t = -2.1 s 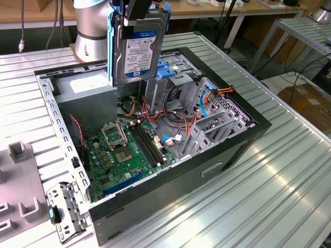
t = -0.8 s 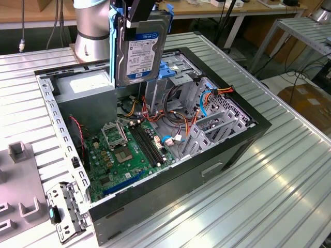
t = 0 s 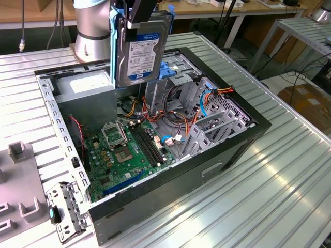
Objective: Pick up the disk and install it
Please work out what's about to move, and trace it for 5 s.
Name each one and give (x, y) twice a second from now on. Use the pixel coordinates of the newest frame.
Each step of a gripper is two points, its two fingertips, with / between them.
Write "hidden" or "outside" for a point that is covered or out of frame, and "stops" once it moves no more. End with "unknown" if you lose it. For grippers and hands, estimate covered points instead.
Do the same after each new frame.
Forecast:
hard disk in blue caddy: (141, 49) (145, 55) (150, 60) (156, 67) (161, 73) (166, 78) (173, 78) (179, 78) (186, 78) (191, 82) (195, 87)
gripper: (124, 32)/(131, 40) (127, 35)/(133, 43) (133, 42)/(140, 51) (139, 49)/(147, 58) (144, 55)/(153, 65) (149, 60)/(158, 70) (158, 60)/(167, 70) (166, 59)/(175, 68) (170, 60)/(179, 70) (176, 66)/(185, 75) (181, 70)/(190, 79)

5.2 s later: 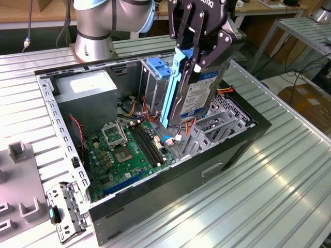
hard disk in blue caddy: (197, 88) (204, 88) (210, 89) (217, 89) (223, 89) (227, 90) (228, 91) (230, 92) stops
gripper: (183, 71)/(193, 80) (188, 70)/(198, 80) (198, 70)/(208, 79) (204, 71)/(214, 80) (214, 73)/(224, 82) (222, 73)/(232, 82) (222, 74)/(232, 83) (221, 77)/(231, 85) (221, 78)/(231, 86) stops

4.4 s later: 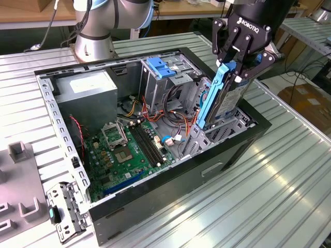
hard disk in blue caddy: (230, 94) (229, 95) (229, 95) (228, 96) (228, 97) (227, 98) (226, 100) (225, 102) (224, 103) (223, 105) (221, 108)
gripper: (221, 79)/(230, 87) (220, 79)/(230, 88) (220, 80)/(230, 89) (220, 81)/(229, 89) (219, 82)/(229, 90) (219, 83)/(228, 91) (218, 84)/(228, 92) (217, 86)/(226, 94) (216, 87)/(226, 96) (214, 92)/(223, 100) (213, 95)/(222, 103)

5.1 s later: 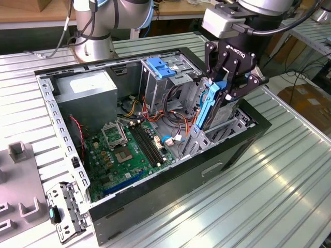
hard disk in blue caddy: (221, 109) (219, 111) (218, 113) (217, 115) (216, 117) (214, 119) (213, 121) (213, 122) (213, 123) (207, 134) (207, 134)
gripper: (213, 95)/(221, 103) (212, 97)/(220, 106) (211, 101)/(219, 109) (210, 103)/(218, 111) (209, 105)/(217, 113) (208, 108)/(216, 116) (206, 110)/(214, 119) (206, 113)/(213, 121) (206, 113)/(214, 121) (205, 112)/(214, 121) (209, 117)/(210, 117)

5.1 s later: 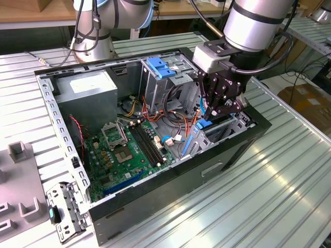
gripper: (209, 117)/(210, 117) (209, 117)/(210, 117) (209, 117)/(209, 117) (210, 117)/(210, 117) (213, 115)/(214, 115) (215, 114)/(216, 115) (218, 112)/(218, 112) (221, 110)/(221, 110) (222, 109)/(222, 109) (224, 107)/(224, 108) (227, 104)/(227, 104)

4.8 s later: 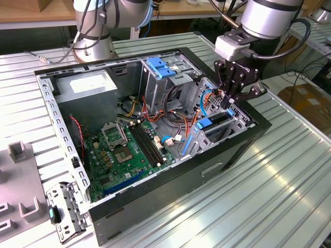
gripper: (225, 105)/(226, 106) (228, 102)/(228, 102) (228, 100)/(228, 101) (228, 100)/(228, 100) (228, 100)/(229, 100) (228, 99)/(229, 99) (229, 96)/(229, 96) (230, 92)/(230, 92) (230, 90)/(230, 90) stops

